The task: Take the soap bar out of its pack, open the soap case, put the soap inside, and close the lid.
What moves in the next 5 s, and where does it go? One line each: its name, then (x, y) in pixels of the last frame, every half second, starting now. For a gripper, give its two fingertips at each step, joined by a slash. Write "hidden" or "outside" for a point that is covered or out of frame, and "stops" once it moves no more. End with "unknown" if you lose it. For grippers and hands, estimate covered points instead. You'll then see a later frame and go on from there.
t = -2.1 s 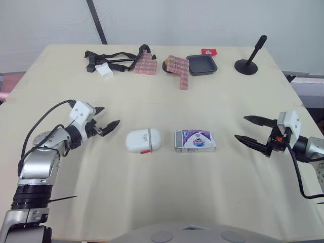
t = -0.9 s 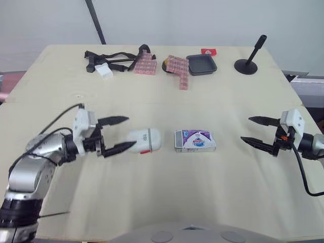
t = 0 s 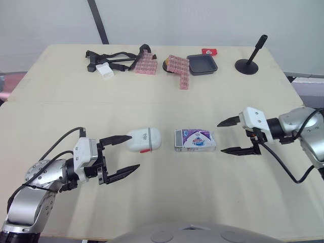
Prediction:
purple and white soap carton: (195, 141) (195, 141) (194, 140) (193, 139) (192, 139) (195, 139) (208, 141) (211, 141) (214, 140) (223, 138) (234, 135)
green soap bar: hidden hidden hidden hidden (186, 141) (188, 141) (199, 142) (202, 142) stops
left gripper: (132, 137)/(140, 165) (136, 141)/(143, 170) (138, 139)/(146, 167) (140, 139)/(148, 167) (142, 140)/(150, 168) (143, 138)/(151, 166) (142, 137)/(151, 165) (143, 136)/(152, 164) (144, 137)/(153, 164) (143, 139)/(152, 167) (142, 142)/(150, 170)
right gripper: (217, 126)/(220, 150) (207, 127)/(209, 150) (202, 127)/(204, 150) (202, 129)/(203, 148) (205, 130)/(203, 145) (208, 130)/(206, 146) (222, 132)/(220, 148) (225, 131)/(224, 148) (227, 130)/(227, 147) (237, 128)/(236, 145) (249, 126)/(246, 143)

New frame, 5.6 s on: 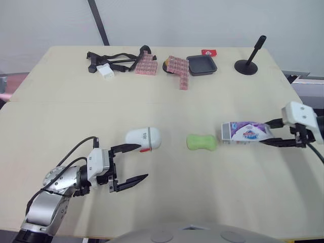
purple and white soap carton: (247, 133) (259, 112) (263, 111) (263, 114) (264, 116) stops
left gripper: (141, 146)/(148, 174) (143, 137)/(151, 165) (147, 134)/(156, 162) (149, 134)/(158, 162) (150, 133)/(159, 161) (148, 132)/(156, 159) (141, 127)/(147, 154) (134, 125)/(137, 149) (135, 129)/(136, 153) (139, 131)/(139, 154) (140, 131)/(141, 153)
right gripper: (263, 124)/(259, 141) (274, 114)/(262, 122) (273, 114)/(259, 120) (274, 115)/(258, 119) (275, 116)/(257, 117) (254, 127)/(242, 140) (233, 143)/(230, 170) (233, 150)/(233, 178) (233, 150)/(232, 178) stops

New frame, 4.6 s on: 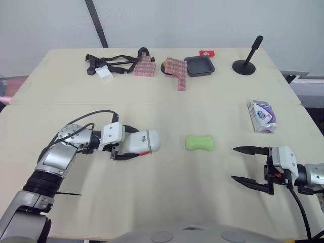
purple and white soap carton: (262, 117) (262, 117) (262, 117) (268, 119) (272, 120) stops
green soap bar: (200, 143) (200, 143) (200, 143) (204, 144) (207, 145) stops
white soap case body with red tab: (138, 142) (139, 141) (139, 141) (154, 136) (166, 132) (168, 132) (170, 133) stops
white soap case lid: (155, 141) (156, 140) (156, 140) (173, 135) (187, 132) (189, 132) (190, 133) (191, 132) (192, 132) (199, 133) (217, 133)
left gripper: (140, 132)/(140, 154) (140, 131)/(141, 153) (140, 131)/(141, 152) (155, 123)/(156, 148) (168, 118)/(169, 145) (170, 118)/(171, 145) (172, 119)/(172, 146) stops
right gripper: (233, 149)/(231, 176) (233, 149)/(231, 176) (232, 149)/(231, 176) (212, 138)/(208, 154) (195, 130)/(189, 136) (192, 131)/(187, 135) (189, 132)/(185, 133) (188, 133)/(185, 132) (190, 133)/(187, 132) (197, 133)/(194, 133) (213, 134)/(210, 133)

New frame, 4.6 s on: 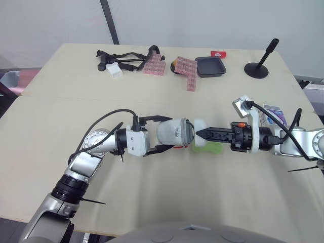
white soap case body with red tab: (172, 132) (172, 132) (172, 133) (171, 132) (170, 132) (169, 132) (169, 132) (163, 131) (161, 132) (164, 133) (167, 134)
white soap case lid: (201, 133) (221, 133) (240, 133) (245, 132) (241, 130) (240, 130) (239, 129) stops
gray ribbed soap tray: (177, 133) (177, 133) (176, 133) (175, 132) (174, 132) (173, 132) (172, 132) (166, 132) (165, 133) (168, 135) (171, 136)
left gripper: (173, 118)/(174, 145) (172, 119)/(174, 146) (172, 119)/(174, 146) (171, 119)/(173, 146) (170, 119)/(172, 145) (169, 119)/(171, 145) (168, 119)/(170, 145) (162, 120)/(163, 144) (160, 121)/(161, 144) (162, 123)/(163, 144) (164, 124)/(164, 145)
right gripper: (198, 133)/(195, 133) (217, 134)/(214, 133) (236, 134)/(233, 133) (240, 134)/(238, 131) (235, 134)/(233, 136) (231, 138)/(228, 152) (227, 142)/(223, 167) (227, 146)/(222, 172) stops

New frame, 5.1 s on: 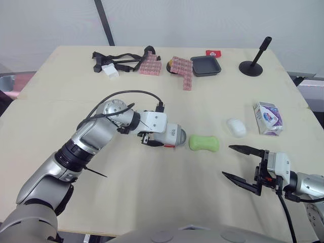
white soap case body with red tab: (167, 134) (164, 138) (156, 136) (145, 134) (143, 134) stops
left gripper: (164, 124)/(165, 145) (160, 127)/(159, 147) (154, 125)/(153, 145) (143, 122)/(142, 144) (143, 122)/(141, 144) (146, 115)/(144, 139) (150, 107)/(149, 133) (125, 131)/(128, 158) (116, 142)/(122, 169) (123, 144)/(129, 172) (129, 143)/(135, 171)
right gripper: (228, 146)/(222, 172) (227, 145)/(220, 171) (227, 144)/(220, 169) (227, 144)/(220, 169) (227, 144)/(220, 169) (227, 144)/(221, 169) (228, 144)/(221, 169) (233, 138)/(228, 163) (228, 128)/(225, 152) (205, 131)/(205, 155) (198, 129)/(195, 152)

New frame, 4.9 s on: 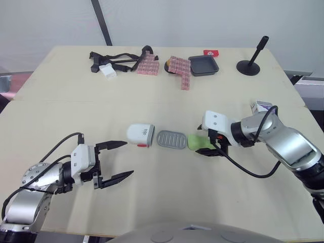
green soap bar: (202, 142) (202, 142) (202, 142) (201, 138) (178, 132) (173, 133) (172, 136) stops
left gripper: (128, 143)/(134, 171) (133, 145)/(138, 175) (137, 147)/(141, 178) (138, 146)/(143, 176) (134, 139)/(141, 167) (133, 136)/(141, 162) (133, 135)/(142, 161) (133, 135)/(142, 160) (135, 133)/(144, 159) (134, 126)/(143, 151) (132, 119)/(136, 144)
right gripper: (197, 129)/(195, 151) (200, 131)/(196, 153) (201, 134)/(198, 152) (200, 132)/(197, 145) (177, 125)/(175, 138) (172, 127)/(170, 140) (172, 129)/(170, 142) (171, 128)/(169, 146) (173, 127)/(168, 148) (194, 134)/(187, 157) (214, 144)/(206, 168)

